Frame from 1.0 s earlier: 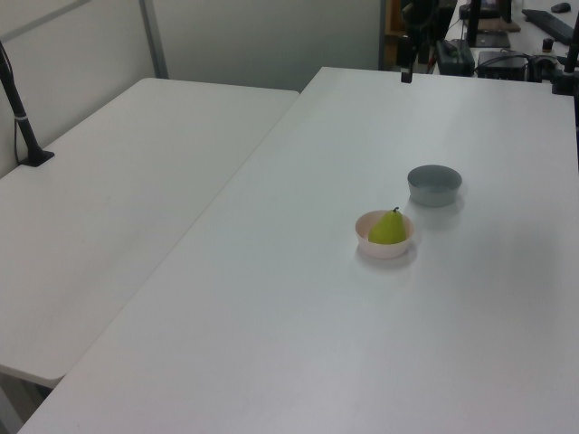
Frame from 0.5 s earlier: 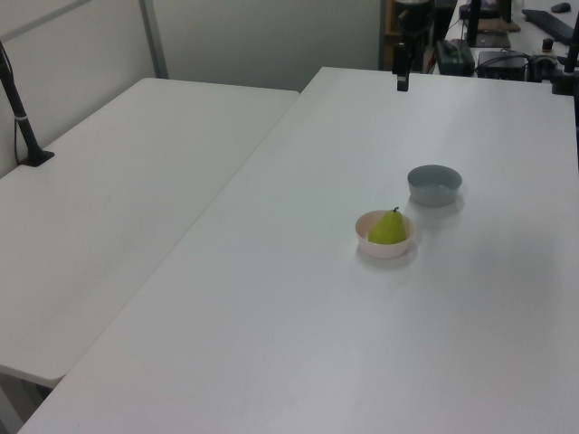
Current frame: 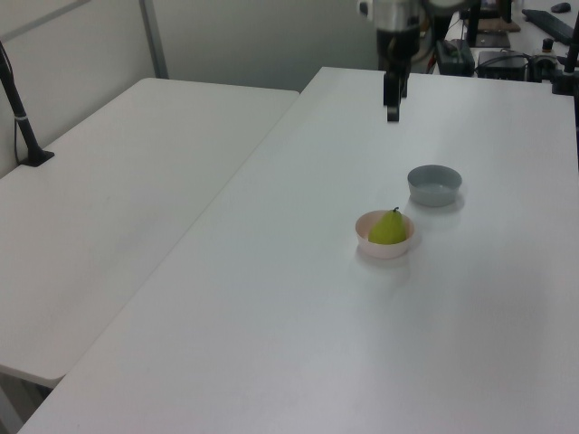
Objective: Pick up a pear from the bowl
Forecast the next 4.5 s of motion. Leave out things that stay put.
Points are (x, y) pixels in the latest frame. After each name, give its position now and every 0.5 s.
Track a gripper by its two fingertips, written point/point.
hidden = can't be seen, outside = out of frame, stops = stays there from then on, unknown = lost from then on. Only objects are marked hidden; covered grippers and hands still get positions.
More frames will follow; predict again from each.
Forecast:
green pear: (387, 229) (387, 229) (387, 229) (388, 228) (387, 209) (386, 151) (393, 126) (385, 154) (385, 167) (380, 169)
gripper: (400, 104)/(393, 126) (395, 168)/(394, 196) (385, 209)/(387, 239) (383, 223)/(385, 247) (378, 214)/(379, 236) (382, 143)/(377, 161) (392, 115)/(382, 130) (384, 150)/(375, 166) (382, 156)/(373, 173) (382, 149)/(370, 171)

